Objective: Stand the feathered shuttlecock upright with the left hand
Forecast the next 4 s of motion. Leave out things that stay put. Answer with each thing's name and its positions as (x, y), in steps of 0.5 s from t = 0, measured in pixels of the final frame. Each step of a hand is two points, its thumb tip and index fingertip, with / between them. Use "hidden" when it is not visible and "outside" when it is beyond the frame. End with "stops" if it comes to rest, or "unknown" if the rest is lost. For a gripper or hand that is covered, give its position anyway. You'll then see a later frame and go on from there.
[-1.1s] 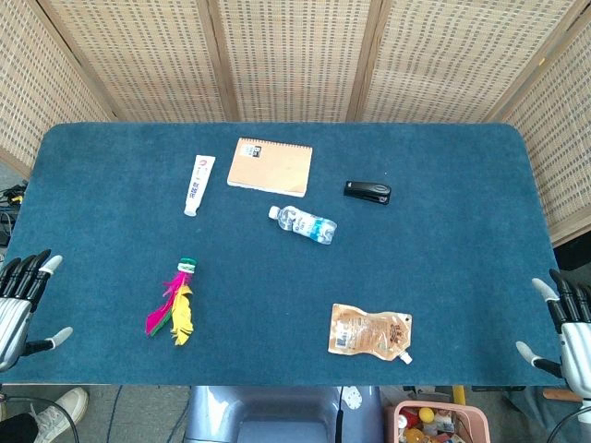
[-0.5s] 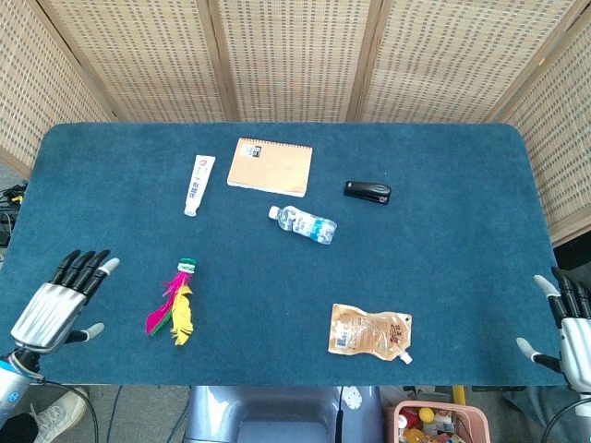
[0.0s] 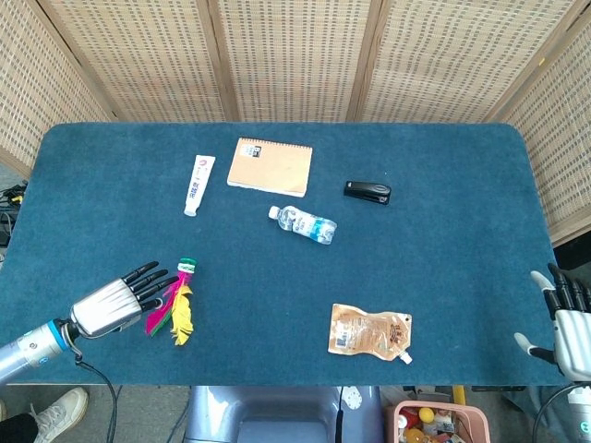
feathered shuttlecock: (175, 302) (175, 302) (175, 302) (172, 300) (172, 301) (166, 291) (172, 300) (173, 303) (169, 305)
left robot hand: (139, 317)/(161, 302) (147, 320)/(164, 310) (152, 325)/(168, 316) (153, 324)/(163, 319) (154, 320)/(159, 314) (148, 301)/(150, 296) (155, 298)/(157, 292) (158, 307)/(164, 276) (155, 319)/(168, 250)

